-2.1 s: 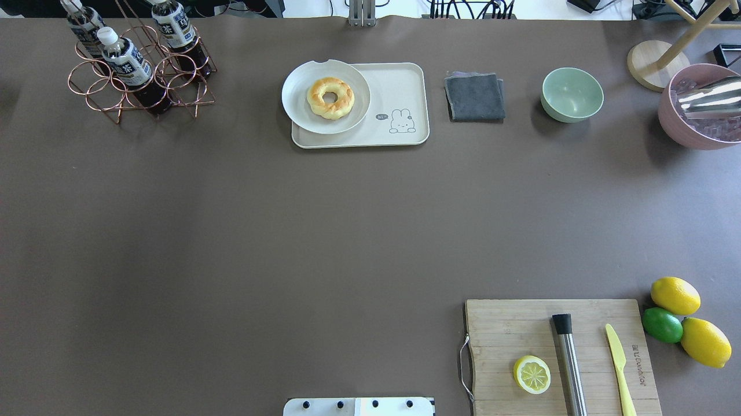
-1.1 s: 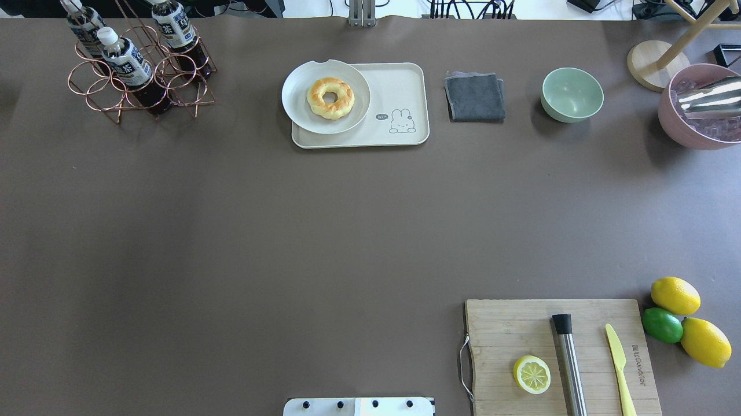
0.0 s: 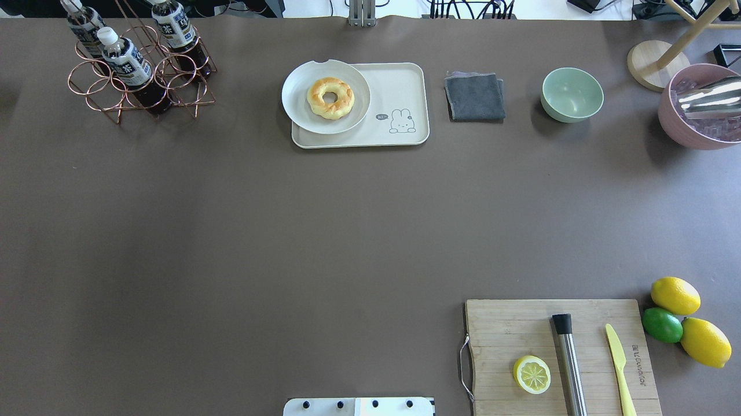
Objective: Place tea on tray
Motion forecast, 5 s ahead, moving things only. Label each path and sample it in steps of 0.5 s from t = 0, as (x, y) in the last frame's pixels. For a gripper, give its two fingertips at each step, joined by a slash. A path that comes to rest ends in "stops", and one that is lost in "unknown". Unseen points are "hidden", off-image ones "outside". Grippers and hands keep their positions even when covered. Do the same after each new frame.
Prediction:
robot's left gripper: outside outside outside outside outside outside outside (1, 52)/(51, 61) (44, 65)/(96, 71) (77, 58)/(127, 63) (81, 41)/(128, 48)

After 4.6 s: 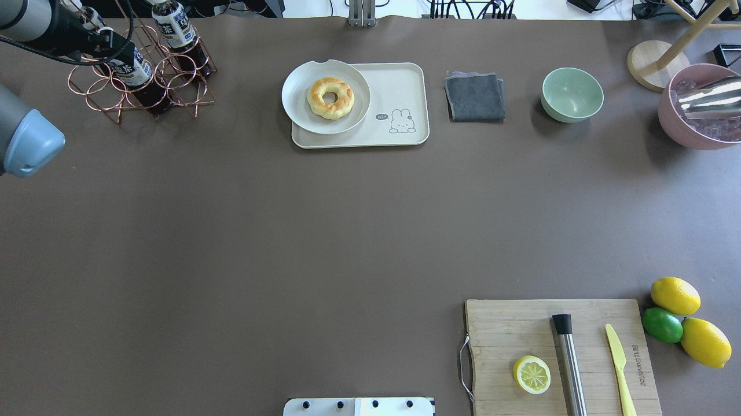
tea bottle with white cap: (135, 73) (135, 73) (135, 73) (135, 73) (135, 73) (135, 73) (135, 73) (132, 70) (125, 63) (116, 49) (113, 30)
robot's left gripper: (83, 54)/(132, 59) (76, 35)/(122, 43) (79, 31)/(119, 37) (91, 26)/(128, 32) (94, 28)/(129, 34) (94, 31)/(129, 37) (95, 37)/(128, 42) (104, 39)/(120, 41) (87, 23)/(104, 25) (79, 3)/(96, 4) outside

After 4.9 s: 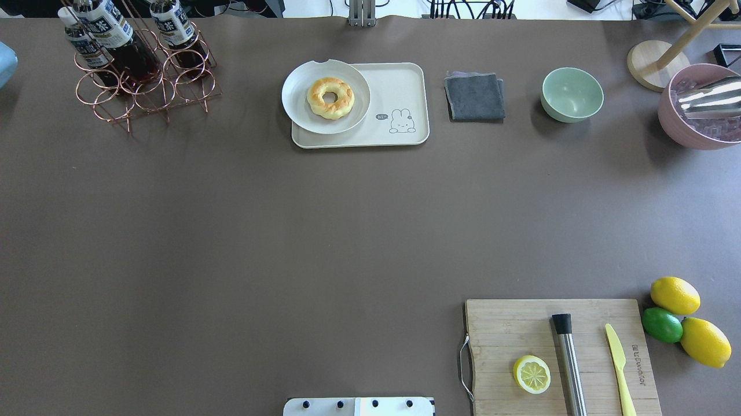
tea bottle with white cap: (115, 32) (108, 20) (193, 76) (290, 130) (329, 155) hidden hidden hidden hidden hidden (357, 214)
robot's left gripper: outside outside (147, 33)/(168, 32) (266, 98)/(287, 97) (330, 145)/(351, 145) (346, 166)/(366, 168) (339, 182)/(359, 183) (343, 191)/(363, 192) (337, 192)/(369, 194) (323, 176)/(377, 178) (246, 105)/(302, 110)

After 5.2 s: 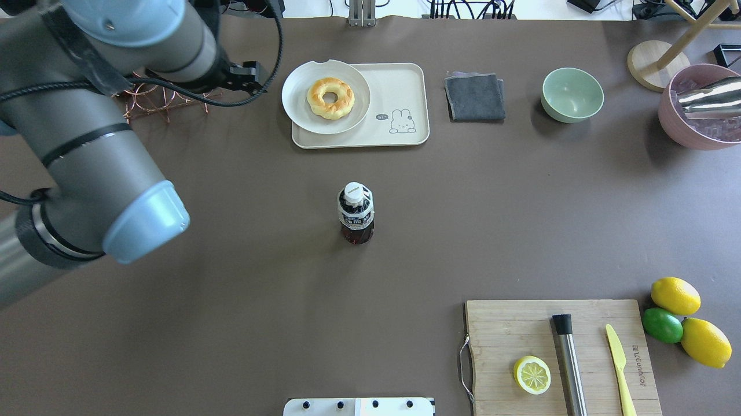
robot's left gripper: (196, 83)/(252, 89) (15, 19)/(81, 28) outside outside outside outside outside outside stops
robot's right gripper: outside (688, 89)/(732, 100) (582, 90)/(629, 101) (476, 110)/(527, 121) (426, 142)/(478, 151) (373, 173)/(429, 180) (337, 204)/(394, 206) (326, 191)/(380, 192) (328, 185)/(375, 187) (331, 187)/(373, 189) (345, 183)/(365, 183)

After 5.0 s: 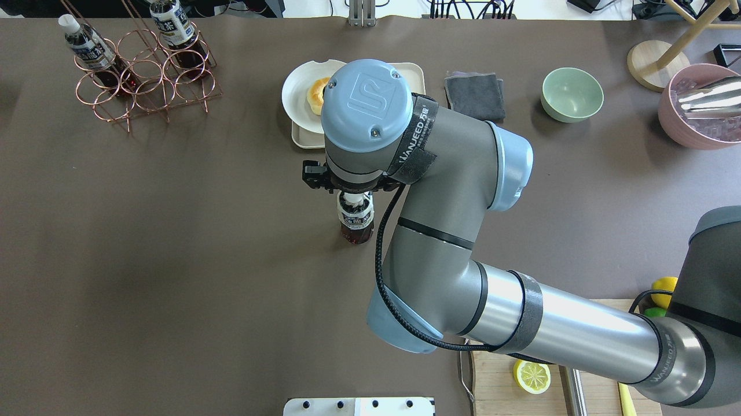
tea bottle with white cap: (357, 214) (375, 158) (394, 105) (404, 78) (410, 70) (401, 81) stops
robot's right gripper: (346, 181)/(365, 182) (355, 130)/(376, 132) (389, 49)/(409, 50) (407, 23)/(426, 24) (403, 32)/(421, 34) (396, 47)/(412, 48) (387, 52)/(413, 52) (374, 28)/(423, 31) (426, 6)/(482, 12) (599, 53)/(658, 47) outside

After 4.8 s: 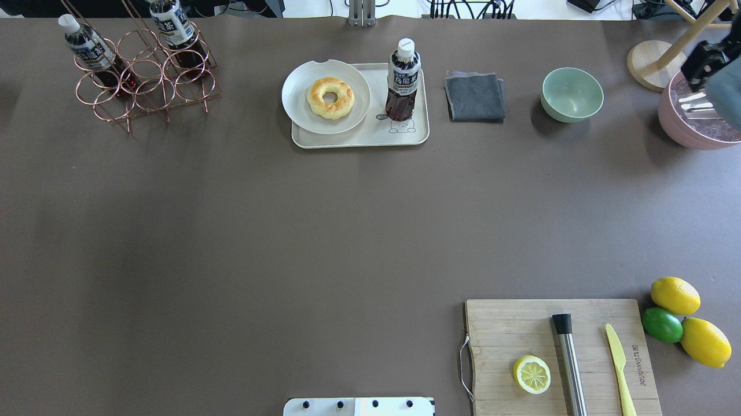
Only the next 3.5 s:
robot's right gripper: (700, 89)/outside outside outside outside outside outside stops

